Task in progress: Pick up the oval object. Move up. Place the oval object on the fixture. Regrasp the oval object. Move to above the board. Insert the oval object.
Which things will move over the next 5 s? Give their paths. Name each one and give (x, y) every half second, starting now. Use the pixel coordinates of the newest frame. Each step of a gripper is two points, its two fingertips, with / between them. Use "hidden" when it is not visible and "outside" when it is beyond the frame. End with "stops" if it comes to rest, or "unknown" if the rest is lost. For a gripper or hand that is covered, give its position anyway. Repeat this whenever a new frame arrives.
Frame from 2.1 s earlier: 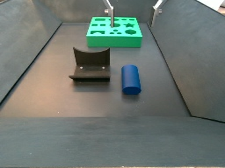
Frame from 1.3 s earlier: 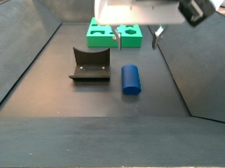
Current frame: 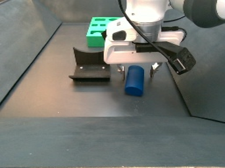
blue oval peg: (135, 81) (138, 81) (138, 80) (138, 78) (139, 72) (142, 59) (145, 41) (140, 25) (127, 12) (115, 11) (104, 13)
gripper: (125, 78)/(149, 77) (129, 78)/(145, 78) (131, 77)/(143, 77) (132, 77)/(143, 77) (132, 69)/(144, 69) (133, 58)/(146, 58) (136, 41)/(150, 41) (135, 22)/(150, 22) (119, 11)/(133, 12) (107, 9)/(121, 10) (97, 12)/(111, 13)

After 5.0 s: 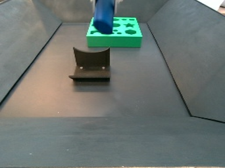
blue oval peg: (104, 13) (91, 21) (90, 20) (91, 27) (92, 46) (90, 57) (87, 56) (84, 56) (83, 56) stops
gripper: (97, 12)/(111, 13) (85, 17)/(99, 18) (83, 15)/(97, 16) (84, 18)/(97, 18) (85, 40)/(97, 40) (84, 50)/(96, 49) (79, 50)/(100, 50) (73, 35)/(101, 36) (70, 16)/(100, 17) (73, 4)/(102, 3) (73, 6)/(103, 4)

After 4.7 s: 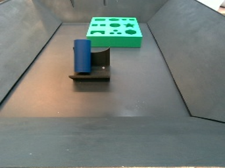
blue oval peg: (82, 56) (83, 56) (83, 56) (83, 56) (83, 56) (83, 56) (83, 56) (83, 56) (87, 58) (91, 52) (94, 42)
gripper: (74, 4)/(103, 3) (74, 7)/(103, 4) (73, 7)/(103, 5) (74, 6)/(105, 5) (74, 5)/(105, 4) (73, 4)/(105, 2) (75, 12)/(106, 10) (78, 35)/(106, 33) (80, 50)/(106, 48) (84, 56)/(100, 55) (87, 41)/(99, 40)

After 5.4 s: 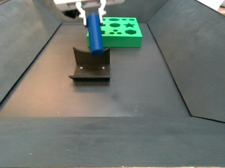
blue oval peg: (95, 34) (99, 20) (103, 6) hidden hidden hidden hidden hidden hidden hidden (117, 3)
gripper: (88, 27)/(101, 25) (88, 4)/(102, 2) outside outside outside outside outside outside outside outside outside

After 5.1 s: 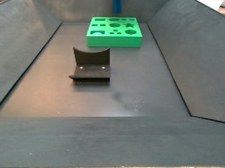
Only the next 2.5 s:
blue oval peg: (117, 3) (115, 3) (114, 2) (115, 3) (116, 6) (114, 9)
gripper: outside outside outside outside outside (113, 1)/(113, 3)

